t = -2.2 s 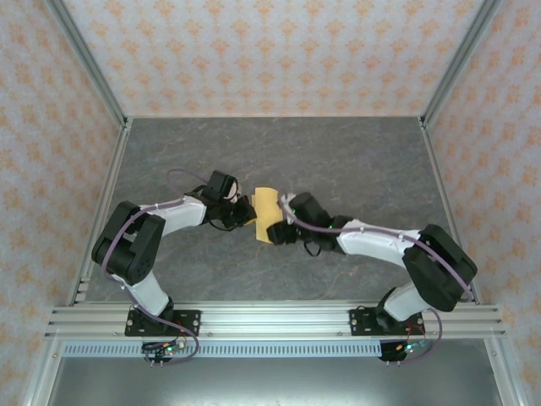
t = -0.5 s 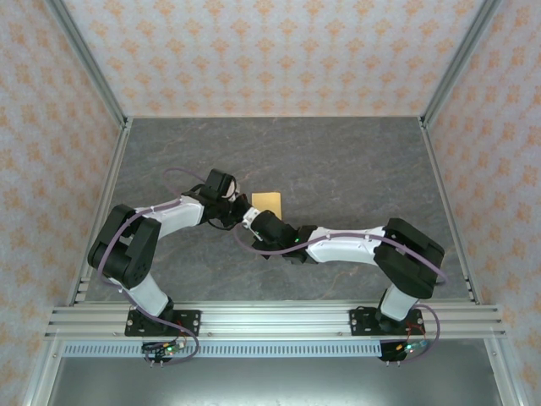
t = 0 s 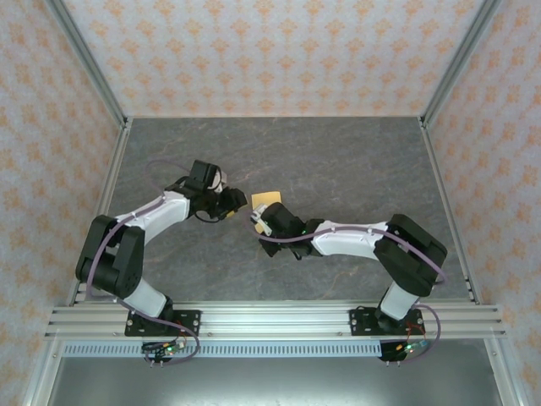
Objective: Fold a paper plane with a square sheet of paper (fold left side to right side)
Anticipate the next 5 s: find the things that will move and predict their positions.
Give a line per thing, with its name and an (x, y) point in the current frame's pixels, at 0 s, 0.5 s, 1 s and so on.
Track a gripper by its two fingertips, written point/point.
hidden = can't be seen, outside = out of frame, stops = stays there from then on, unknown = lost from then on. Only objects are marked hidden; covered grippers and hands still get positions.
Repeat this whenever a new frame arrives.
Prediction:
robot's left gripper: (237, 210)/(246, 204) (261, 201)/(265, 199) (273, 203)/(276, 202) stops
robot's right gripper: (264, 236)/(264, 235) (263, 236)/(263, 235) (264, 233)/(265, 232) (273, 225)/(273, 225) (276, 225)/(277, 225) stops

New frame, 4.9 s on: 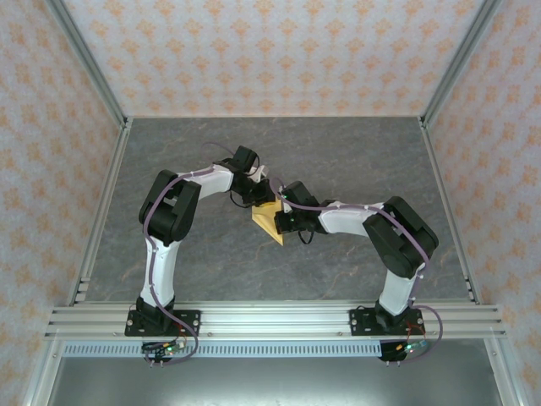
robot's left gripper: (273, 204)/(275, 203) (273, 204)/(275, 203) (273, 204)/(275, 203) (273, 204)/(275, 203) (273, 204)/(275, 203) (273, 204)/(275, 203) (270, 198)/(275, 196) (254, 197)/(256, 196) (267, 214)/(269, 213) (265, 223)/(266, 222) (265, 224)/(266, 223)

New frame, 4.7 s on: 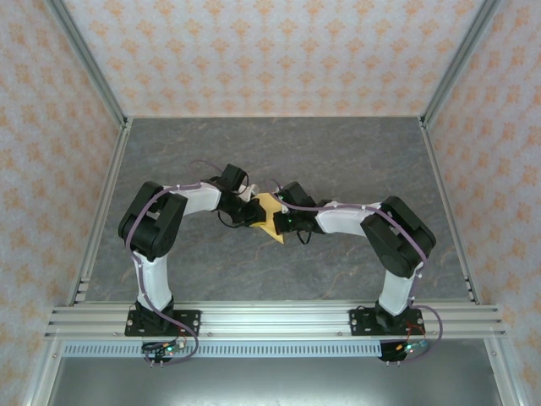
robot's left gripper: (265, 223)/(266, 223) (265, 224)/(266, 223) (265, 224)/(266, 223) (265, 224)/(266, 223) (265, 224)/(266, 223) (265, 224)/(266, 223) (265, 224)/(266, 223) (265, 224)/(267, 223) (268, 224)/(269, 224) (273, 233)/(273, 233) (273, 233)/(273, 233)
robot's right gripper: (278, 223)/(278, 223) (279, 216)/(289, 214) (269, 227)/(275, 227) (270, 237)/(276, 238) (271, 240)/(277, 241) (278, 245)/(281, 245) (282, 242)/(283, 242) stops

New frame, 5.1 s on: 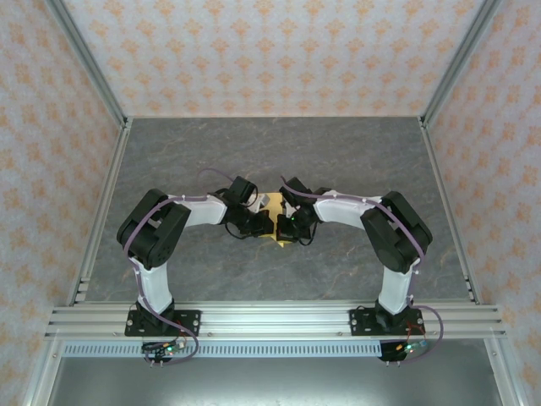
robot's left gripper: (273, 233)/(273, 233) (263, 224)/(263, 224) (242, 206)/(242, 206) (270, 219)/(270, 219) (270, 222)/(270, 222) (270, 222)/(270, 222) (270, 222)/(270, 222) (270, 221)/(270, 221) (258, 201)/(266, 198) (241, 217)/(251, 211) (244, 217)/(254, 211)
robot's right gripper: (281, 241)/(282, 241) (281, 241)/(282, 241) (281, 241)/(281, 241) (281, 241)/(281, 241) (282, 239)/(282, 239) (272, 234)/(273, 234) (278, 240)/(279, 240) (290, 247)/(290, 247) (290, 229)/(300, 229) (276, 221)/(287, 219) (281, 218)/(281, 218)

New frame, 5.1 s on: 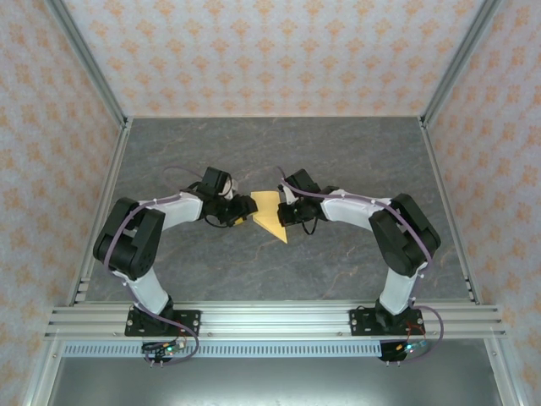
robot's left gripper: (246, 218)/(256, 212) (258, 218)/(267, 212) (262, 215)/(270, 210) (264, 210)/(272, 204) (264, 209)/(272, 202) (262, 208)/(270, 201) (247, 199)/(257, 191) (254, 212)/(259, 209) (259, 215)/(266, 211) (262, 214)/(270, 209) (263, 214)/(271, 209)
robot's right gripper: (281, 217)/(282, 217) (282, 217)/(283, 217) (281, 216)/(295, 211) (274, 239)/(287, 232) (272, 234)/(283, 227) (276, 231)/(280, 228) stops

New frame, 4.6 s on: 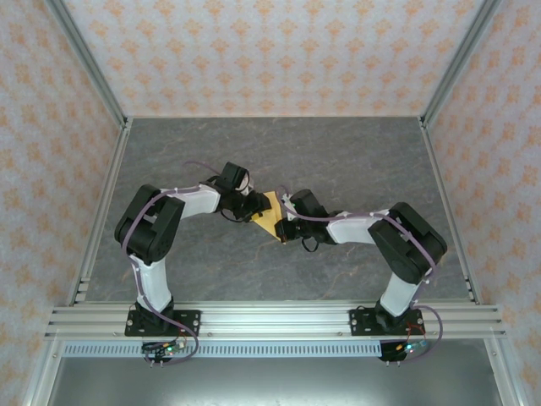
robot's right gripper: (276, 230)/(277, 230) (276, 230)/(277, 230) (276, 220)/(282, 220) (278, 203)/(283, 205) (275, 205)/(279, 207) (276, 207)/(276, 207) (281, 209)/(281, 210) stops

